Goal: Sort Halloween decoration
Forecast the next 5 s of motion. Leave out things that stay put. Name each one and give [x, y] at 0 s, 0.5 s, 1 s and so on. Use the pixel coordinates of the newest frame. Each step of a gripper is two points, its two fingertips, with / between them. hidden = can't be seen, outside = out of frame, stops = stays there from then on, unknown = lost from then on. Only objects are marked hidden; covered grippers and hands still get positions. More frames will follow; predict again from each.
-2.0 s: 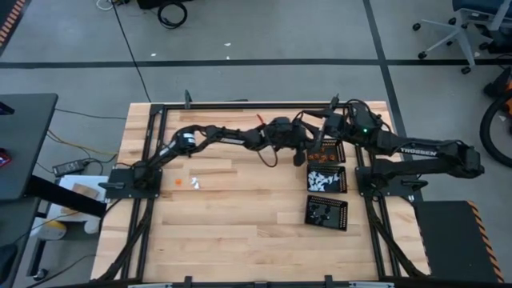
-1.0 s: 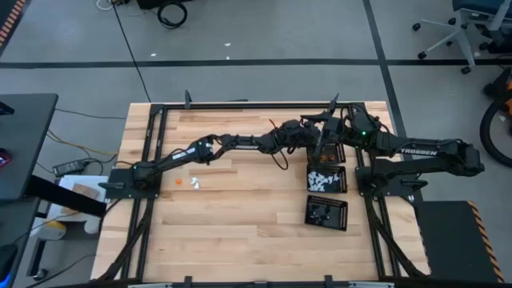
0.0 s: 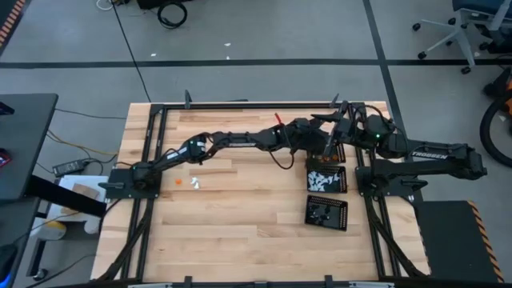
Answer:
robot's left gripper: [332, 144]/[332, 147] [310, 147]/[310, 148] [263, 163]/[263, 164] [217, 163]/[220, 168] [181, 173]/[185, 181] [176, 176]/[178, 185] [180, 176]/[183, 184] [177, 179]/[179, 187] [177, 183]/[178, 186] [186, 179]/[187, 183] [211, 175]/[212, 178]
robot's right gripper: [307, 125]/[311, 116] [306, 127]/[308, 116] [277, 141]/[278, 131] [250, 162]/[250, 153] [233, 176]/[231, 168] [231, 177]/[228, 169] [232, 183]/[229, 175] [232, 184]/[229, 176] [232, 184]/[229, 176] [233, 184]/[230, 176] [246, 177]/[243, 169]

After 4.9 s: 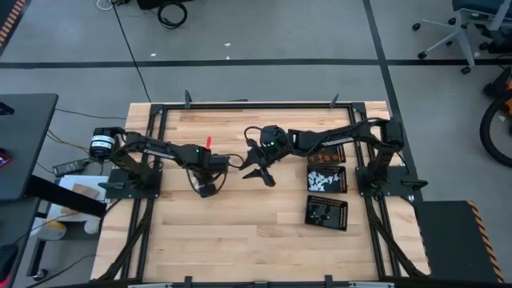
robot's left gripper: [205, 175]/[206, 179] [235, 167]/[235, 171] [271, 155]/[270, 159] [299, 145]/[299, 148] [318, 147]/[317, 152] [317, 138]/[317, 148] [310, 152]/[310, 159] [288, 151]/[289, 157] [241, 164]/[243, 170] [216, 173]/[219, 179] [193, 168]/[198, 172]
robot's right gripper: [241, 177]/[238, 170] [268, 175]/[266, 167] [289, 169]/[289, 161] [307, 164]/[308, 156] [311, 164]/[312, 157] [308, 166]/[309, 158] [310, 194]/[305, 186] [308, 193]/[301, 184] [276, 185]/[273, 175] [264, 180]/[260, 171] [259, 178]/[256, 170]

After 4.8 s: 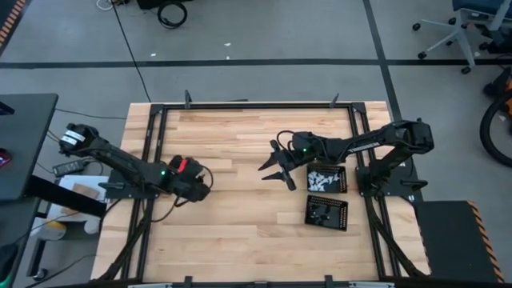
robot's left gripper: [201, 170]/[206, 175] [188, 173]/[193, 178] [189, 173]/[195, 179] [191, 176]/[195, 181] [194, 179]/[195, 180] [210, 178]/[210, 179] [221, 173]/[221, 174] [232, 175]/[232, 176] [233, 175]/[233, 175] [233, 175]/[233, 175] [222, 175]/[223, 175]
robot's right gripper: [261, 178]/[258, 170] [259, 178]/[256, 170] [259, 178]/[255, 169] [258, 177]/[255, 168] [258, 177]/[255, 168] [264, 171]/[262, 162] [272, 162]/[270, 153] [254, 175]/[252, 166] [238, 183]/[236, 172] [230, 186]/[228, 176] [230, 184]/[228, 176]

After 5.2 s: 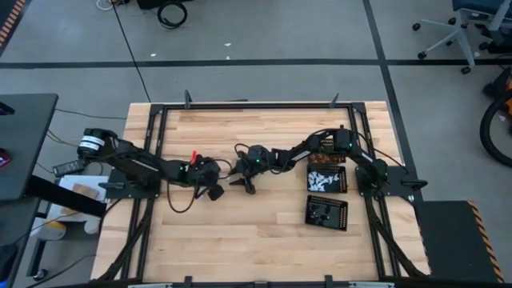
small white ghost: [232, 178] [230, 179] hidden hidden hidden hidden hidden hidden [318, 179] stops
robot's left gripper: [218, 175]/[219, 175] [225, 177]/[225, 177] [221, 179]/[222, 179] [218, 178]/[218, 178] [219, 178]/[219, 179] [220, 180]/[220, 180] [222, 180]/[222, 180] [223, 181]/[223, 182] [211, 191]/[213, 199] [201, 188]/[206, 198] [199, 186]/[205, 196]
robot's right gripper: [230, 185]/[228, 176] [230, 185]/[228, 175] [230, 182]/[229, 176] [232, 181]/[231, 177] [246, 182]/[245, 179] [285, 181]/[284, 177] [319, 181]/[319, 177] [317, 180]/[318, 172] [271, 178]/[270, 171] [249, 186]/[247, 178] [245, 190]/[244, 183]

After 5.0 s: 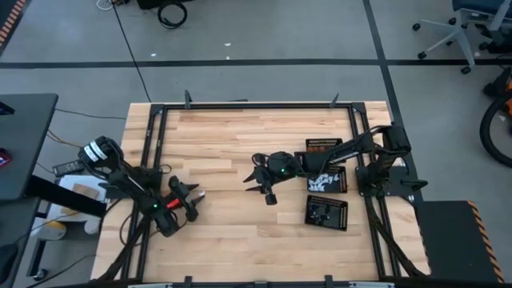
small white ghost: [202, 194] [202, 193] [202, 192] [214, 189] [237, 180] [266, 176] [296, 174] [317, 173] [322, 176] stops
robot's left gripper: [199, 186]/[205, 196] [200, 190]/[204, 197] [203, 193]/[204, 195] [214, 191]/[215, 193] [235, 181]/[236, 183] [274, 175]/[274, 178] [301, 170]/[301, 172] [318, 171]/[318, 173] [320, 169]/[318, 178] [301, 114]/[301, 122] [271, 69]/[272, 75]
robot's right gripper: [245, 190]/[244, 183] [245, 190]/[244, 182] [245, 190]/[244, 182] [247, 180]/[246, 172] [272, 163]/[272, 156] [297, 148]/[300, 141] [306, 141]/[309, 135] [314, 131]/[319, 125] [314, 129]/[318, 123] [330, 103]/[337, 99] [316, 118]/[319, 114]

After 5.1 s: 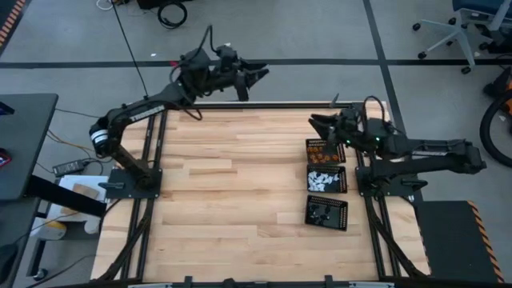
robot's left gripper: [266, 65]/[268, 71] [264, 81]/[266, 87] [250, 102]/[251, 106] [219, 121]/[220, 124] [205, 131]/[206, 134] [197, 140]/[197, 143] [196, 150]/[197, 153] [195, 145]/[197, 150] stops
robot's right gripper: [310, 119]/[313, 115] [308, 116]/[310, 112] [321, 122]/[321, 120] [324, 130]/[323, 130] [326, 125]/[326, 126] [321, 136]/[321, 136] stops

